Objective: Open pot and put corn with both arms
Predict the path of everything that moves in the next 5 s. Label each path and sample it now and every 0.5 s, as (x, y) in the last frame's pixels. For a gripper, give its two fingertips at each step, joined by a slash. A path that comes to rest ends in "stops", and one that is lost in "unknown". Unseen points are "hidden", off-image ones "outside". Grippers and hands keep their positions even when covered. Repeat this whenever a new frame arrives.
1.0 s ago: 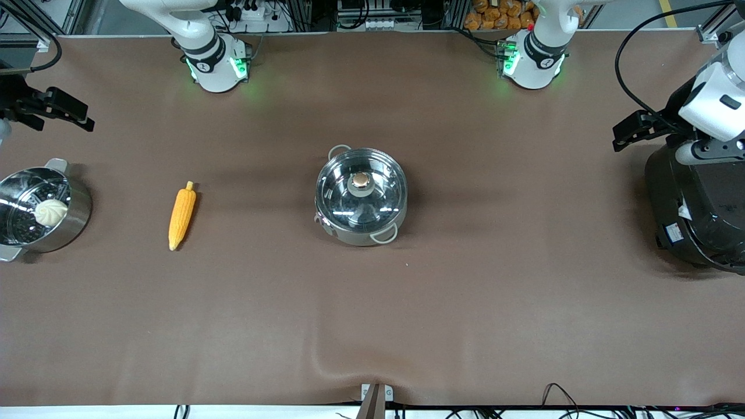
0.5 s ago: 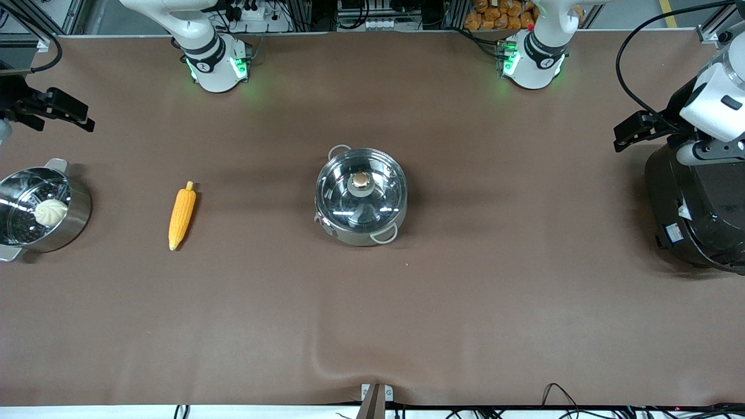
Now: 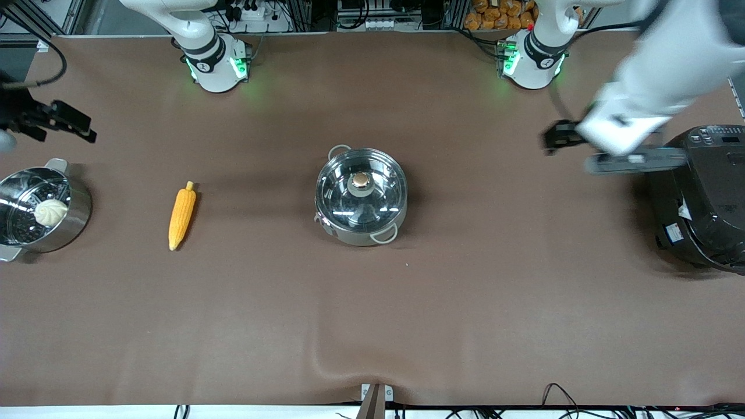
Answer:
yellow corn cob: (182, 215) (182, 215) (182, 215) (182, 215) (182, 215) (182, 215) (182, 215) (180, 219) (173, 221) (225, 204) (290, 194)
glass pot lid with knob: (361, 189) (361, 189) (361, 189) (361, 189) (361, 189) (361, 189) (361, 189) (412, 204) (506, 215) (532, 219) (532, 220)
robot's left gripper: (548, 152)/(595, 148) (396, 172)/(431, 154) (351, 186)/(377, 164) (347, 192)/(371, 169) (349, 194)/(370, 174) (351, 193)/(368, 176) (354, 191)/(366, 178) (399, 200)/(413, 186) (523, 222)/(539, 211) (535, 222)/(549, 213) (530, 221)/(543, 213)
robot's right gripper: (48, 138)/(94, 139) (88, 184)/(127, 186) (137, 208)/(170, 210) (155, 217)/(186, 218) (163, 215)/(192, 217) (164, 214)/(193, 215) (170, 215)/(190, 215) (174, 219)/(187, 219) (161, 222)/(174, 222) (219, 201)/(234, 203) (284, 192)/(298, 195)

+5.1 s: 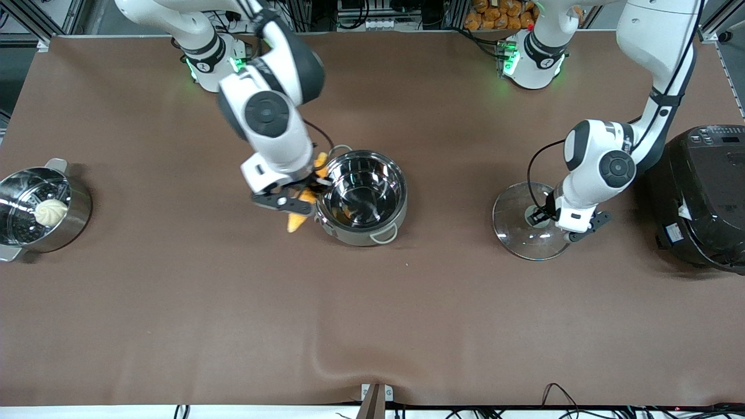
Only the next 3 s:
yellow corn cob: (307, 193) (345, 195) (352, 196) (357, 196) stops
robot's left gripper: (533, 222)/(546, 213) (558, 231)/(587, 217) (609, 220)/(646, 206) (625, 199)/(666, 185) (630, 179)/(673, 166) (631, 166)/(677, 157) (630, 160)/(678, 152)
robot's right gripper: (302, 190)/(316, 194) (341, 193)/(353, 197) (345, 192)/(360, 198) (342, 185)/(371, 199) (308, 185)/(339, 202) (148, 147)/(189, 156) (43, 142)/(92, 144)

